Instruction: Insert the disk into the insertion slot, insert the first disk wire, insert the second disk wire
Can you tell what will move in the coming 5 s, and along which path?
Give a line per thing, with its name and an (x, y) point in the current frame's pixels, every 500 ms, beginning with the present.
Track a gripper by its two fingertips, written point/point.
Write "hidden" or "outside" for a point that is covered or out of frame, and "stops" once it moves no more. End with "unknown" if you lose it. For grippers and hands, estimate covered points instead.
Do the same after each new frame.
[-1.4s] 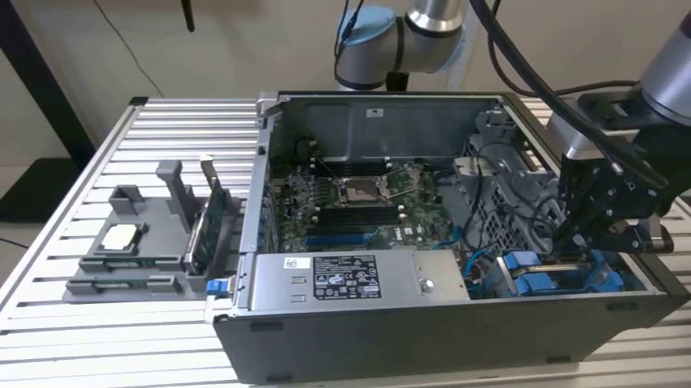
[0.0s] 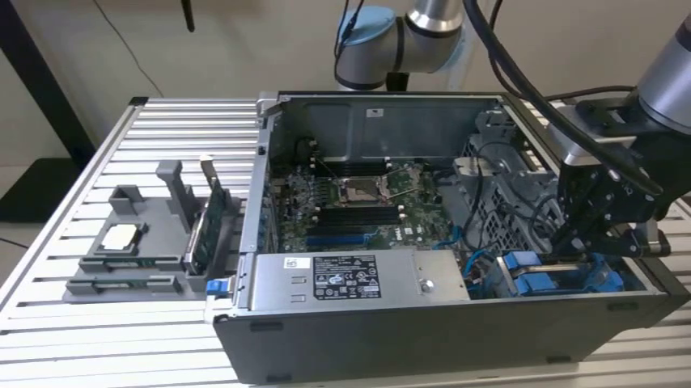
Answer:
gripper: (562, 245)/(565, 249) (562, 245)/(565, 250) (562, 246)/(565, 250) (562, 246)/(565, 250) (561, 248)/(564, 253) (560, 250)/(562, 254) (559, 251)/(562, 255) (562, 241)/(568, 252) (572, 227)/(579, 238) (582, 214)/(589, 225) (582, 213)/(590, 224)

